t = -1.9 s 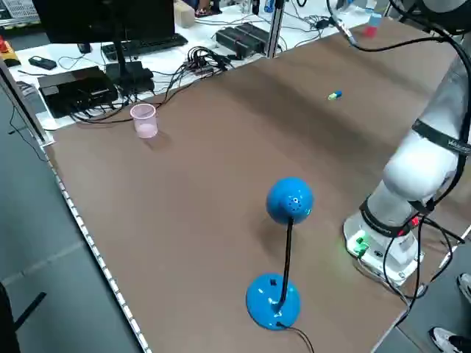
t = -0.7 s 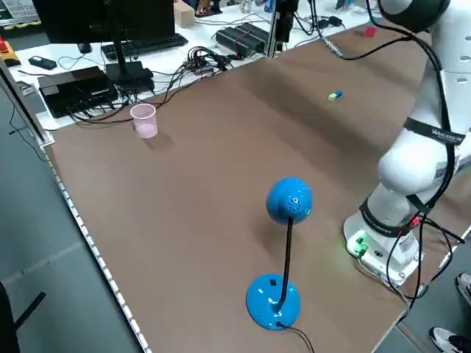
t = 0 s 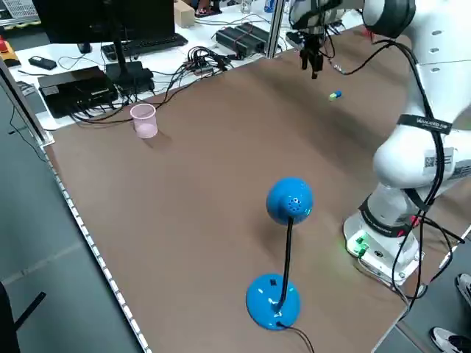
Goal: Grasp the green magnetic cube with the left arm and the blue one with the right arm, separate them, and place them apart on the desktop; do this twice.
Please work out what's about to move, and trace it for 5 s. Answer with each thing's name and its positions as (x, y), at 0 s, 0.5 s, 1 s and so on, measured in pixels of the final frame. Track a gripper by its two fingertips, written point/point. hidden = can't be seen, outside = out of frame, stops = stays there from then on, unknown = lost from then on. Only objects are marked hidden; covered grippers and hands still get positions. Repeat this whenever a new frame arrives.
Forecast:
left gripper: (304, 69)/(314, 79) (314, 80)/(327, 88) (325, 91)/(339, 98) (326, 94)/(337, 100) (328, 98)/(335, 102) (329, 99)/(334, 102) (329, 99)/(333, 102) (328, 99)/(333, 101) (327, 99)/(331, 102) (325, 99)/(329, 102) (317, 88)/(321, 94)
right gripper: outside outside (345, 73)/(358, 76) (343, 79)/(355, 82) (340, 85)/(352, 88) (337, 90)/(346, 94) stops

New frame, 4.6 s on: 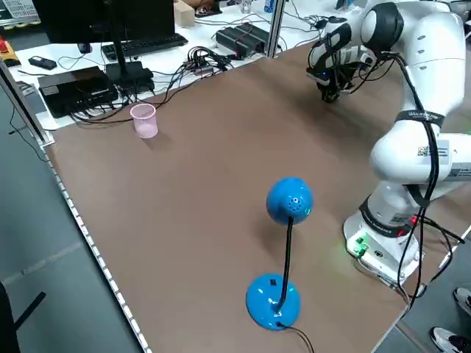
left gripper: (325, 99)/(329, 102) (315, 86)/(319, 92) (304, 72)/(310, 81) (294, 58)/(300, 71) (311, 73)/(321, 85) (325, 86)/(338, 97) (326, 89)/(338, 99) (327, 93)/(338, 100) (328, 94)/(337, 101) stops

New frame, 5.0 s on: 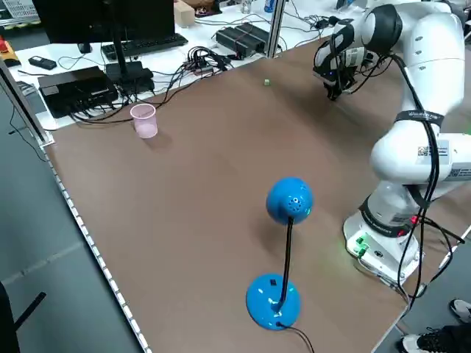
left gripper: (329, 96)/(333, 100) (329, 96)/(333, 100) (328, 95)/(333, 99) (328, 95)/(333, 99) (328, 95)/(333, 99) (326, 93)/(330, 97) (322, 91)/(327, 95) (345, 104)/(351, 107) (369, 117)/(375, 119) (388, 129)/(395, 129) (391, 133)/(401, 135)
right gripper: (336, 90)/(341, 94) (336, 90)/(341, 94) (336, 90)/(341, 94) (336, 90)/(341, 94) (336, 90)/(341, 94) (335, 90)/(341, 94) (334, 89)/(341, 93) (333, 88)/(342, 94) (332, 88)/(343, 94) (332, 85)/(344, 92) (335, 74)/(348, 80)

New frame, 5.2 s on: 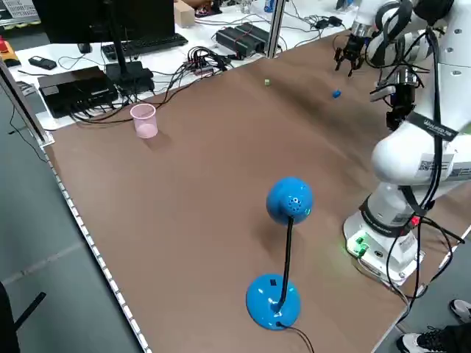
left gripper: (392, 135)/(403, 138) (371, 116)/(383, 120) (350, 97)/(364, 102) (328, 78)/(345, 85) (329, 84)/(343, 90) (330, 90)/(340, 96) (331, 94)/(338, 99) (332, 90)/(338, 94) (333, 86)/(338, 89) stops
right gripper: (336, 70)/(350, 76) (338, 70)/(351, 76) (339, 69)/(352, 75) (341, 69)/(353, 75) (341, 72)/(354, 78) (342, 75)/(355, 81) (342, 78)/(356, 83) (340, 79)/(352, 84) (338, 80)/(349, 85) (338, 80)/(346, 85) (338, 80)/(343, 84)

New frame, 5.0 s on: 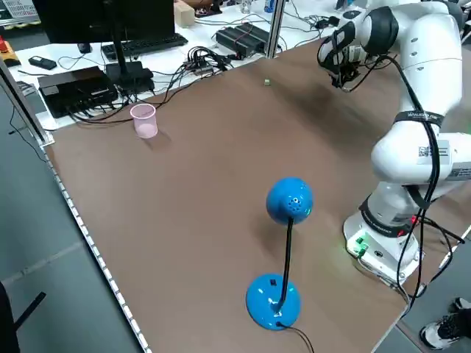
left gripper: (333, 85)/(338, 88) (333, 84)/(337, 87) (339, 82)/(345, 86) (348, 80)/(355, 85) (347, 70)/(356, 73) (341, 55)/(351, 53) (323, 30)/(332, 24) outside outside outside (286, 9)/(305, 3)
right gripper: (338, 80)/(343, 84) (338, 79)/(343, 83) (359, 87)/(364, 90) (385, 97)/(389, 99) (403, 106)/(408, 107) (417, 113)/(423, 115) (426, 111)/(434, 114) (413, 100)/(423, 102) (388, 88)/(398, 87) (364, 75)/(374, 71) (351, 74)/(364, 72)

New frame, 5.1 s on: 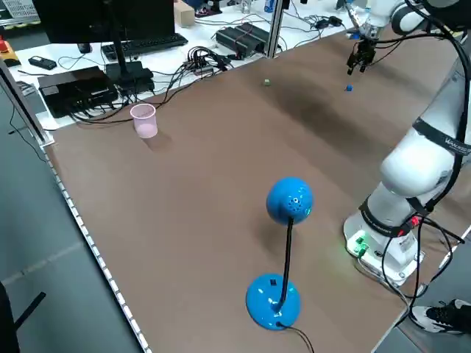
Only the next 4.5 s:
blue magnetic cube: (349, 88) (349, 88) (349, 88) (346, 86) (335, 75) (323, 65) (316, 59) stops
left gripper: (286, 9)/(305, 3) (279, 9)/(298, 3) (275, 10)/(293, 3) (276, 9)/(295, 3) (275, 9)/(294, 3) (273, 8)/(293, 2) (271, 10)/(291, 4) (268, 14)/(289, 9) (265, 18)/(287, 13) (262, 20)/(285, 14)
right gripper: (349, 74)/(362, 72) (346, 81)/(360, 80) (345, 88)/(356, 87) (344, 88)/(349, 87) (332, 77)/(337, 76) (320, 66)/(325, 65) (314, 58)/(319, 57) (316, 56)/(323, 54) (318, 53)/(327, 50) (334, 16)/(345, 13)

